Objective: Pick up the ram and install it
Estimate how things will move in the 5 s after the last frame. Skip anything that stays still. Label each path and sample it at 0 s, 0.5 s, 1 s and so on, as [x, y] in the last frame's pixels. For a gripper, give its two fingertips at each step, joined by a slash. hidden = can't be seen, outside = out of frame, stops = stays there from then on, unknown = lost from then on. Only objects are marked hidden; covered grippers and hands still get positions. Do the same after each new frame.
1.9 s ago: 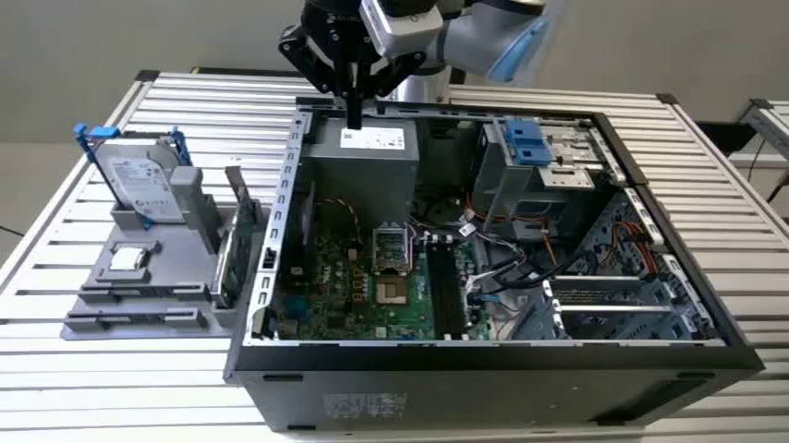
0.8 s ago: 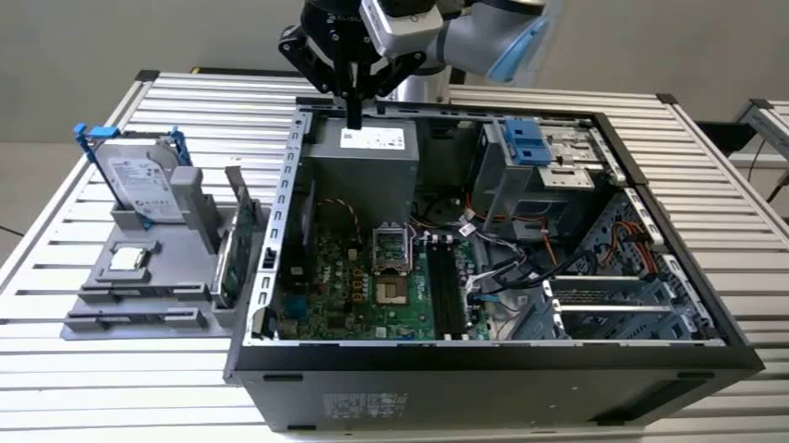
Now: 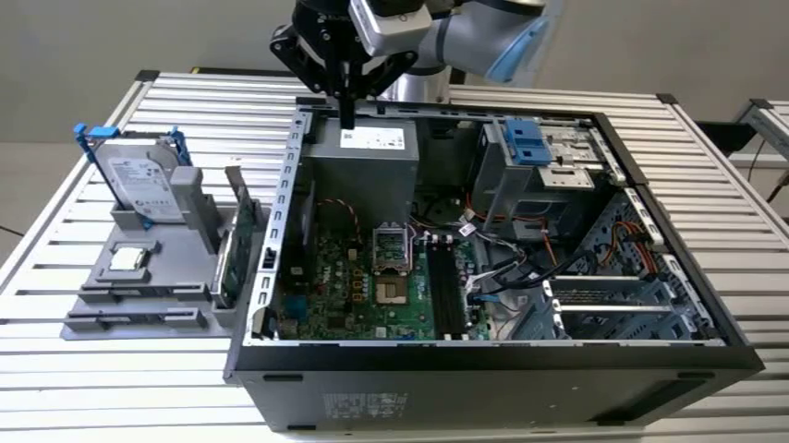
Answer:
gripper: [350, 122]/[350, 122] [344, 122]/[344, 122] [339, 122]/[339, 122] [333, 122]/[333, 122] [328, 122]/[328, 122] [323, 122]/[323, 122] [318, 122]/[318, 122] [313, 121]/[313, 121] [306, 121]/[306, 121] [299, 121]/[299, 121] [292, 121]/[292, 121]

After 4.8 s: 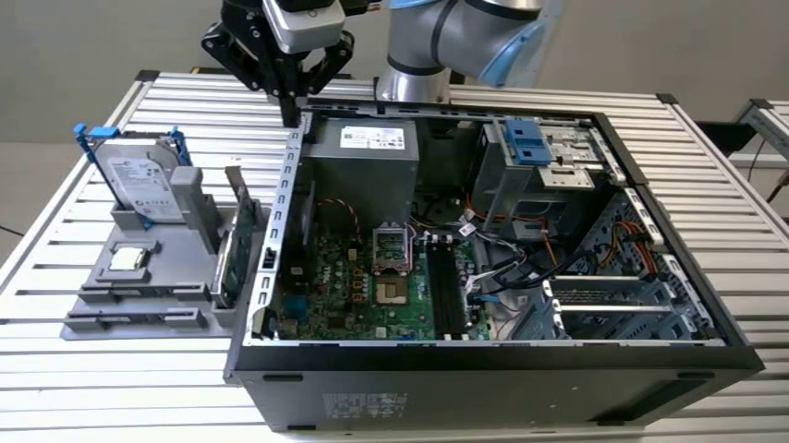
gripper: [295, 121]/[295, 121] [288, 121]/[288, 121] [280, 121]/[280, 121] [273, 120]/[273, 120] [266, 120]/[266, 120] [258, 120]/[258, 120] [248, 120]/[248, 120] [238, 119]/[238, 119] [228, 119]/[228, 119] [219, 119]/[219, 119] [209, 118]/[209, 118]

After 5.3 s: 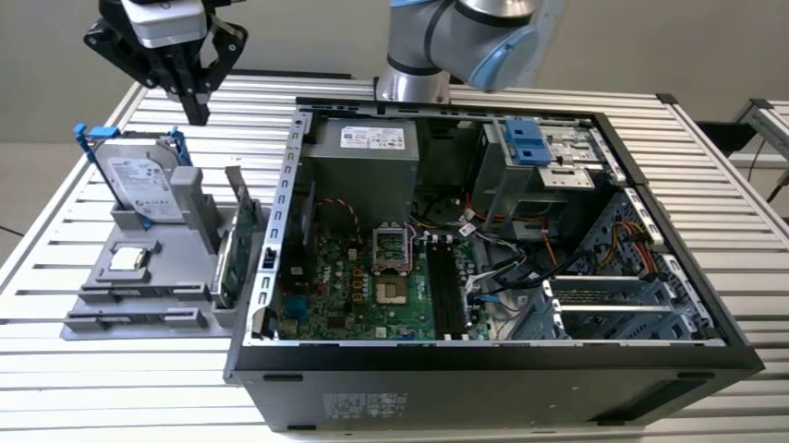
gripper: [204, 118]/[204, 118] [195, 118]/[195, 118] [186, 118]/[186, 118] [178, 118]/[178, 118] [168, 117]/[168, 117] [159, 117]/[159, 117] [151, 117]/[151, 117] [142, 116]/[142, 116] [134, 116]/[134, 116] [126, 116]/[126, 116] [119, 116]/[119, 116]

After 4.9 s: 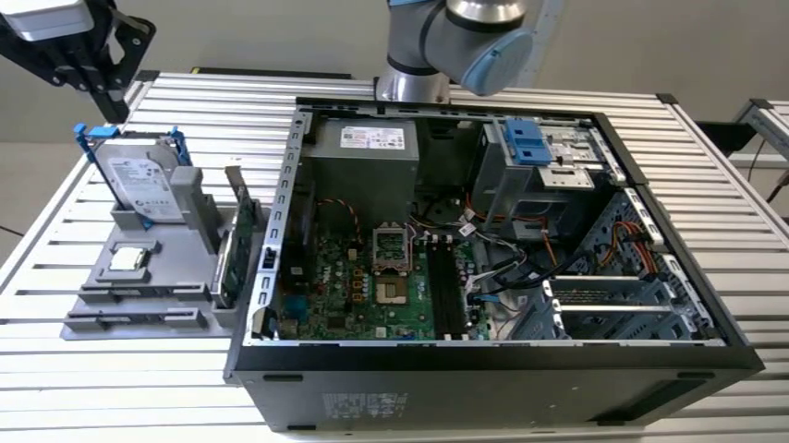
gripper: [120, 116]/[120, 116] [114, 116]/[114, 116] [113, 116]/[113, 116] [112, 117]/[112, 117] [110, 120]/[110, 120] [107, 124]/[107, 124] [104, 129]/[104, 129] [101, 133]/[101, 133] [98, 137]/[98, 137] [94, 142]/[94, 142] [91, 146]/[91, 146]

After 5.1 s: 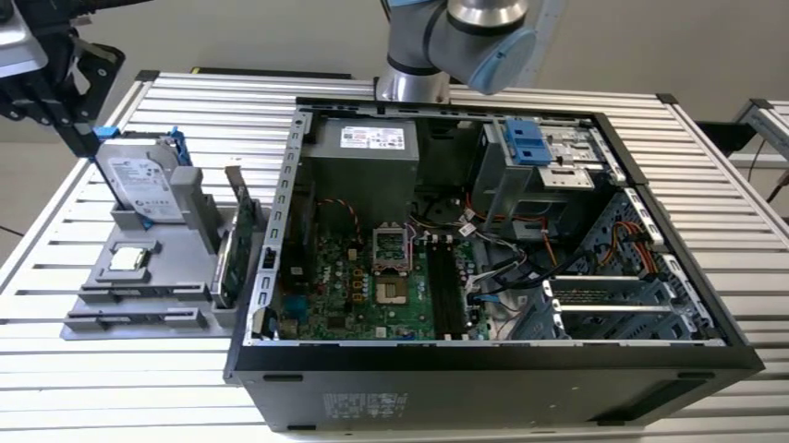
gripper: [90, 148]/[90, 148] [86, 153]/[86, 153] [83, 158]/[83, 158] [79, 162]/[79, 162] [75, 167]/[75, 167] [72, 172]/[72, 172] [68, 175]/[68, 175] [66, 178]/[66, 178] [63, 181]/[63, 181] stops

